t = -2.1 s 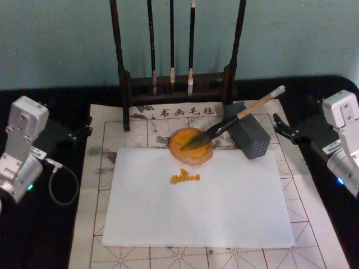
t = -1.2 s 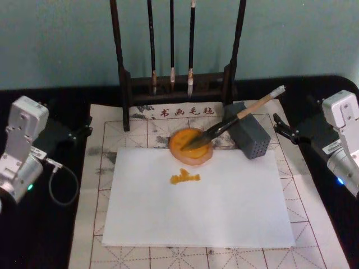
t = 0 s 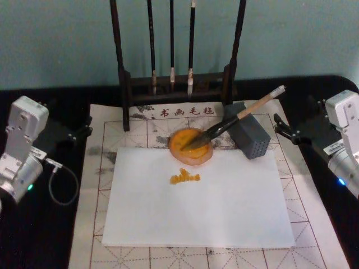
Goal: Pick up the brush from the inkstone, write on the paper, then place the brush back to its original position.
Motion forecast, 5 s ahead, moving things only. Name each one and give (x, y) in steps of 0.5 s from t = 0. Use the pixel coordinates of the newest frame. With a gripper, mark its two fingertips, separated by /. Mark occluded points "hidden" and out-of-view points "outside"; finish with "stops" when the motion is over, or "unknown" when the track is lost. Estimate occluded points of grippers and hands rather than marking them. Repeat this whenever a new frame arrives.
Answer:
large calligraphy brush with wooden handle: (233, 119) (233, 119) (233, 119) (233, 119) (233, 119) (233, 119) (233, 119) (233, 119) (232, 119) (233, 116) (237, 108)
robot's right gripper: (277, 114)/(309, 97) (275, 110)/(305, 102) (270, 101)/(291, 110) (263, 93)/(279, 108) (257, 88)/(271, 106) (253, 87)/(268, 105) (253, 86)/(267, 104) (254, 88)/(266, 102) (258, 92)/(263, 98) (259, 93)/(262, 97) (261, 79)/(264, 83)

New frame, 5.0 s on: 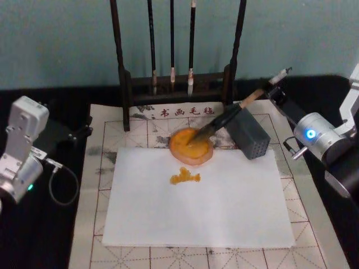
large calligraphy brush with wooden handle: (237, 108) (235, 103) (239, 104) (243, 105) (246, 102) (246, 97) (247, 96) (249, 114) (253, 124) (256, 129) (264, 130)
robot's right gripper: (261, 80)/(264, 84) (257, 71)/(261, 74) (256, 70)/(260, 72) (259, 74)/(264, 75) (265, 73)/(270, 74) (271, 65)/(276, 66) (261, 58)/(266, 58) (259, 76)/(263, 75) (269, 96)/(274, 94) (269, 98)/(274, 97) (277, 97)/(282, 96)

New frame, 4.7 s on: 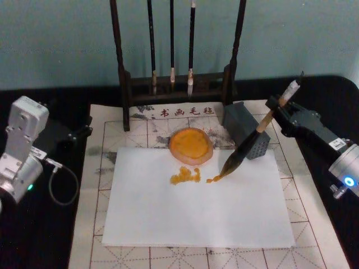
large calligraphy brush with wooden handle: (258, 131) (269, 129) (268, 119) (266, 107) (253, 90) (241, 96) (235, 105) (233, 111) (233, 113) (233, 116) (233, 117)
robot's right gripper: (271, 98)/(276, 96) (282, 97)/(287, 95) (287, 92)/(293, 91) (283, 74)/(288, 73) (275, 56)/(279, 57) (262, 64)/(266, 66) (257, 76)/(260, 78) (256, 81)/(259, 84) (258, 83)/(261, 86) (257, 89)/(259, 92) (257, 91)/(260, 94)

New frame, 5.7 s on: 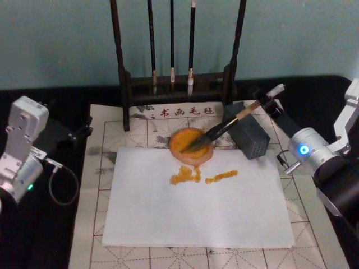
robot's right gripper: (254, 87)/(262, 96) (251, 83)/(265, 100) (252, 83)/(265, 100) (260, 89)/(273, 108) (267, 100)/(282, 118) (252, 118)/(280, 118) (243, 137)/(273, 124) stops

